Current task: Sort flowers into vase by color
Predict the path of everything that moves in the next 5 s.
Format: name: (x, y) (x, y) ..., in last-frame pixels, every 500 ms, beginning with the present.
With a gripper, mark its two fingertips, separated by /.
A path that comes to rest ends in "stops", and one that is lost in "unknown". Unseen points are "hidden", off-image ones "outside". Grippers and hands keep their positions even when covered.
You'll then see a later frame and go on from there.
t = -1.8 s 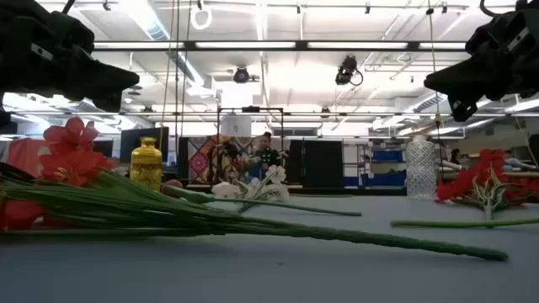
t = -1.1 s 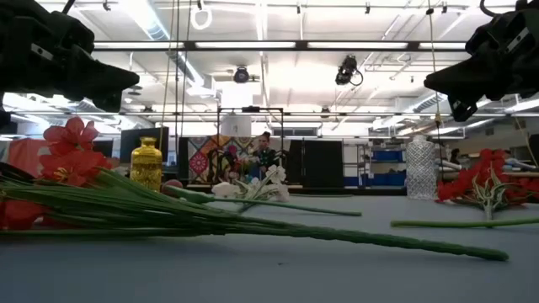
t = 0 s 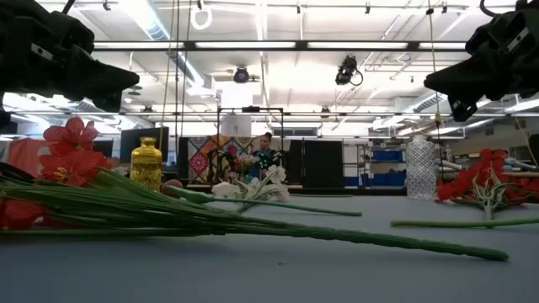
robot's left gripper: (137, 80)/(134, 78) (137, 80)/(134, 78) (137, 80)/(134, 78) (138, 76)/(136, 74) (147, 61)/(146, 57) (147, 57)/(147, 53) (173, 70)/(174, 63) (196, 67)/(202, 56) (212, 90)/(218, 81) (214, 112)/(221, 104) (213, 112)/(219, 105)
robot's right gripper: (426, 82)/(424, 86) (426, 82)/(424, 86) (421, 86)/(419, 90) (430, 84)/(427, 87) (419, 43)/(418, 47) (428, 67)/(430, 71) (398, 103)/(400, 108) (358, 76)/(361, 82) (358, 91)/(371, 101) (434, 141)/(456, 144) (474, 161)/(519, 164)

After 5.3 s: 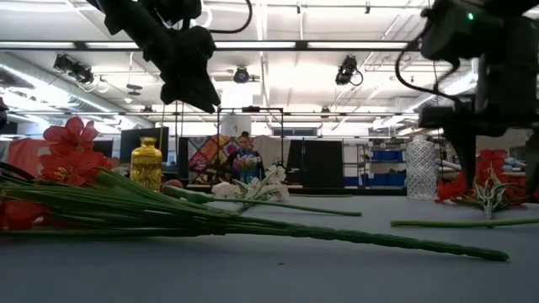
small red flower bunch: (490, 184) (499, 185) (453, 156) (361, 78) (299, 26) (259, 31) (219, 35) (192, 38) (186, 39) (181, 39) (167, 48)
light green flower stem: (466, 223) (466, 223) (477, 229) stops
robot's left gripper: (214, 112)/(219, 104) (220, 105)/(223, 94) (224, 102)/(227, 91) (242, 77)/(244, 63) (272, 37)/(273, 20) (238, 49)/(242, 36) (182, 70)/(189, 59) (179, 65)/(187, 56) (181, 56)/(188, 49) (185, 54)/(185, 53) (165, 62)/(166, 61)
robot's right gripper: (471, 189)/(534, 197) (489, 215)/(531, 220) (459, 171)/(465, 172) (353, 87)/(355, 89) (298, 21)/(299, 23) (263, 24)/(264, 25) (211, 35)/(212, 37) (184, 37)/(185, 38) (183, 33)/(184, 34) (184, 30)/(187, 38) (220, 6)/(223, 14)

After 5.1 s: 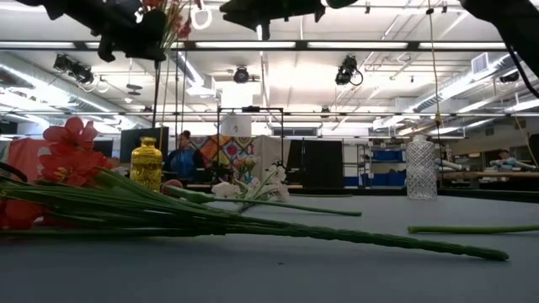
small red flower bunch: (163, 51) (156, 72) (148, 94) (147, 99) stops
robot's left gripper: (165, 58)/(165, 58) (159, 81)/(160, 81) (139, 100)/(152, 95) (114, 69)/(131, 62) (120, 58)/(135, 48) (136, 60)/(148, 46) (143, 55)/(152, 39) (172, 49)/(177, 30) (212, 23)/outside (204, 1)/outside (186, 9)/outside
robot's right gripper: (222, 10)/(225, 18) (222, 27)/(225, 35) (238, 68)/(245, 77) (264, 107)/(272, 112) (282, 153)/(288, 154) (287, 164)/(295, 168) (254, 94)/(262, 103) (235, 14)/(245, 29) outside outside outside/(246, 23)

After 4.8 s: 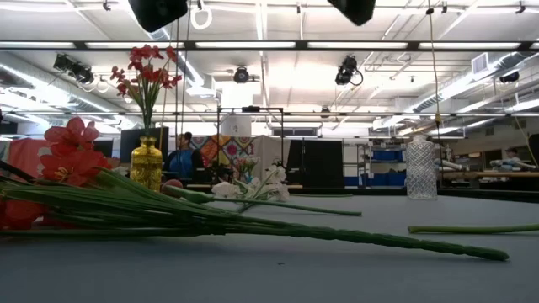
red flower bunch with long green leaves: (173, 204) (173, 204) (168, 206) (166, 206) (168, 205) (170, 204) (170, 204) (171, 203) (173, 201) (167, 159) (156, 91)
light green flower stem: (477, 229) (477, 229) (477, 229) (477, 229) (476, 229) (474, 228) (474, 228) (473, 227) (467, 224) stops
robot's left gripper: outside (165, 24)/outside (119, 51)/(87, 8) (119, 60)/(95, 23) (116, 60)/(96, 25) (98, 50)/(84, 12) (53, 12)/outside (75, 12)/outside (83, 23)/outside (81, 39)/(67, 18) (105, 14)/outside
robot's right gripper: outside (105, 19)/(156, 84) outside/(105, 202) (74, 115)/(140, 145) (144, 202)/(178, 204) (174, 243)/(186, 243) (91, 162)/(93, 163) (171, 104)/(190, 124) (200, 199)/(225, 202) (209, 213)/(212, 214) (138, 78)/(140, 80)

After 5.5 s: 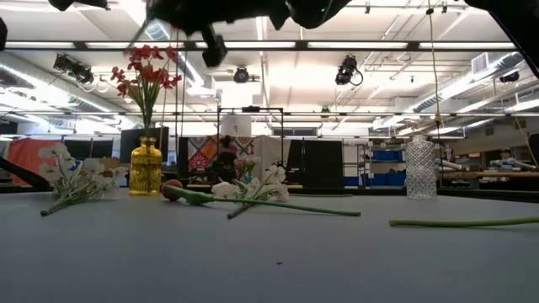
red flower bunch with long green leaves: (144, 23) (137, 5) hidden (153, 8) (151, 11) (147, 12) (141, 20) (136, 30) (131, 40) (126, 38) (145, 45)
robot's left gripper: (107, 5)/outside outside (120, 11)/outside outside outside outside outside (123, 7)/(123, 6) (130, 30)/(130, 30) (133, 33)/(133, 32) (152, 33)/(152, 33)
robot's right gripper: (152, 7)/(153, 9) outside outside outside outside outside (152, 19)/(156, 33) (172, 27)/(179, 40) (230, 25)/(237, 34) (270, 47)/(275, 56) (277, 44)/(281, 51)

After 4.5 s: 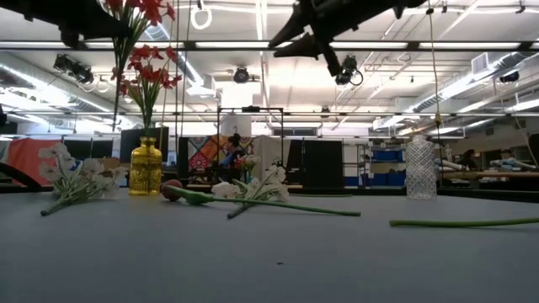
red flower bunch with long green leaves: (126, 38) (145, 45) (171, 61) (162, 68) (155, 78) (152, 93) (150, 101) stops
robot's left gripper: (133, 33)/(133, 32) (152, 33)/(152, 33) (177, 57)/(177, 56) (167, 59)/(167, 59) (160, 72)/(161, 72) (153, 86)/(159, 84) (118, 88)/(137, 86) (105, 56)/(123, 53) (115, 55)/(132, 44) stops
robot's right gripper: (270, 47)/(275, 56) (277, 44)/(281, 51) (280, 50)/(282, 57) (288, 60)/(290, 66) (293, 64)/(295, 69) (291, 62)/(293, 68) (290, 84)/(296, 93) (264, 125)/(272, 133) (276, 169)/(285, 172) (296, 195)/(302, 195) (310, 197)/(314, 197)

